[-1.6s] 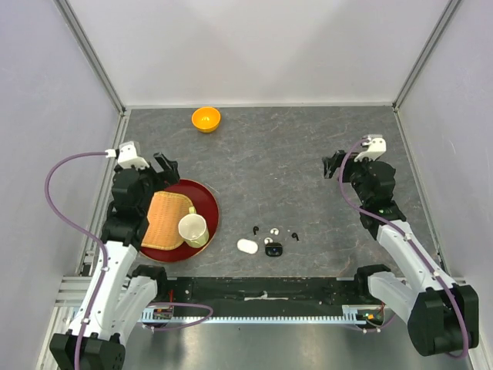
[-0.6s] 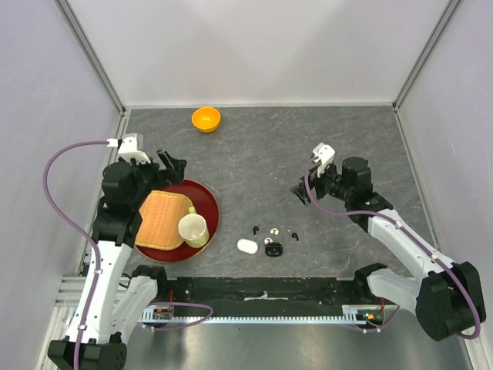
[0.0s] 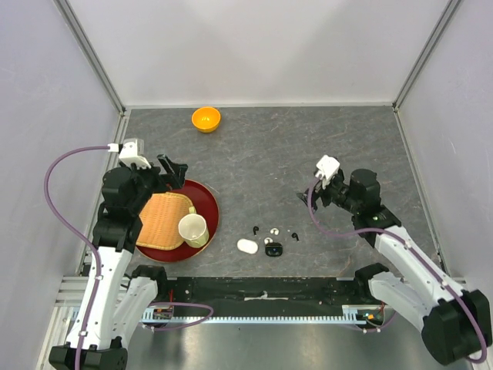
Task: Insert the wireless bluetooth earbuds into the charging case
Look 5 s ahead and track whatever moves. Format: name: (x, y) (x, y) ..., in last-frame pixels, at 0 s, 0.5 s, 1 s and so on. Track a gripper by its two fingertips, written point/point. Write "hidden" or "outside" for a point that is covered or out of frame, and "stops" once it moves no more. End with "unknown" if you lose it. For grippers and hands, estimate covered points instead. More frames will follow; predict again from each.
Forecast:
black charging case: (273, 249) (273, 249) (273, 249) (273, 249) (273, 249) (273, 250) (273, 250) (273, 249) (273, 247) (271, 239) (268, 220)
robot's left gripper: (161, 167)/(185, 165) (160, 168)/(183, 165) (162, 171)/(185, 167) (162, 171)/(185, 167) (161, 171)/(184, 167) (161, 171)/(184, 167) (161, 171)/(184, 167) (161, 171)/(184, 167) (160, 171)/(183, 167) (163, 171)/(185, 167) (187, 167)/(204, 169)
robot's right gripper: (297, 194)/(314, 174) (287, 235)/(290, 210) (283, 258)/(280, 237) (278, 257)/(277, 239) (276, 258)/(275, 241) (278, 260)/(277, 243) (277, 259)/(276, 240) (276, 258)/(275, 242) (276, 256)/(275, 243) (276, 245)/(276, 231) (270, 220)/(274, 207)

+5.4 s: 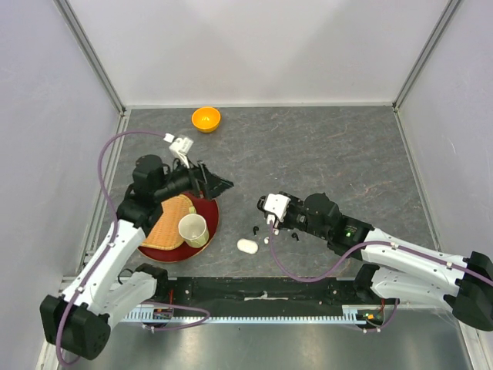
black charging case: (265, 203) (263, 200) (263, 200) (264, 200) (264, 199) (256, 170) (250, 172) (246, 179) (246, 184) stops
robot's left gripper: (217, 176)/(232, 182) (242, 190)/(254, 199) (257, 198)/(267, 207) (262, 201)/(268, 207) (266, 203)/(267, 204) (255, 168)/(258, 170) (251, 170)/(253, 173) (246, 179)/(248, 183) (248, 184)/(250, 187) stops
robot's right gripper: (265, 213)/(270, 199) (261, 210)/(266, 196) (261, 211)/(266, 197) (262, 211)/(267, 197) (260, 214)/(271, 190) (281, 186)/(306, 169) (281, 157)/(304, 159) (268, 182)/(279, 195) (251, 179)/(254, 196) (251, 179)/(250, 196) (248, 179)/(246, 194)

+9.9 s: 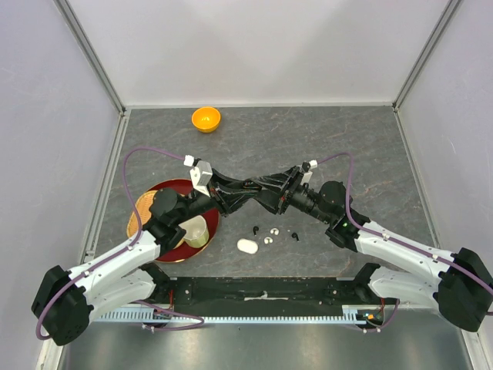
black charging case: (251, 186) (252, 186) (241, 192) (238, 195) (241, 196) (242, 196) (243, 196) (243, 196) (241, 196) (236, 196) (227, 197)
robot's left gripper: (255, 185)/(257, 190) (255, 186)/(257, 191) (239, 194)/(242, 200) (241, 194)/(244, 200) (245, 194)/(247, 200) (246, 195)/(248, 201) (247, 195)/(248, 201) (247, 196)/(249, 202) (247, 198)/(249, 204) (243, 199)/(245, 205) (231, 198)/(233, 204)
robot's right gripper: (251, 180)/(249, 192) (253, 177)/(250, 196) (264, 171)/(277, 173) (253, 199)/(271, 192) (250, 196)/(268, 190) (247, 192)/(264, 187) (247, 199)/(264, 193) (248, 198)/(266, 193) (246, 194)/(265, 189) (246, 187)/(262, 183) (284, 177)/(308, 179)

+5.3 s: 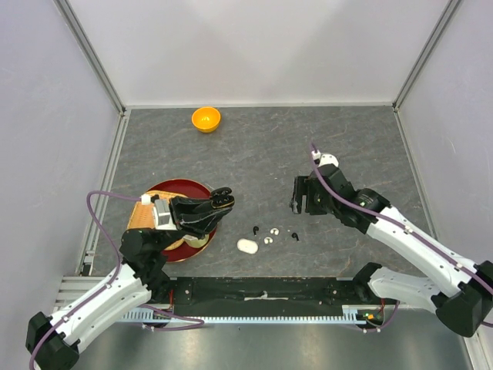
robot's right gripper: (292, 204)/(314, 203) (296, 219)/(311, 218) (290, 231)/(302, 228) (291, 233)/(300, 230) stops

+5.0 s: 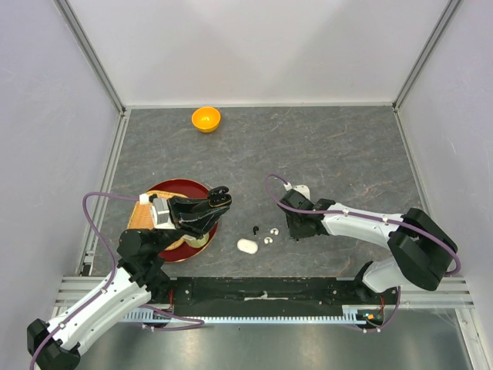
black earbud: (296, 237) (295, 237) (293, 230) (278, 204) (250, 197) (235, 193) hidden hidden hidden hidden hidden
robot's right gripper: (293, 235)/(300, 233) (294, 234)/(298, 233) (292, 229)/(295, 228) (283, 199)/(286, 198) (251, 192)/(255, 190) (233, 190)/(237, 188) (228, 193)/(231, 191) stops

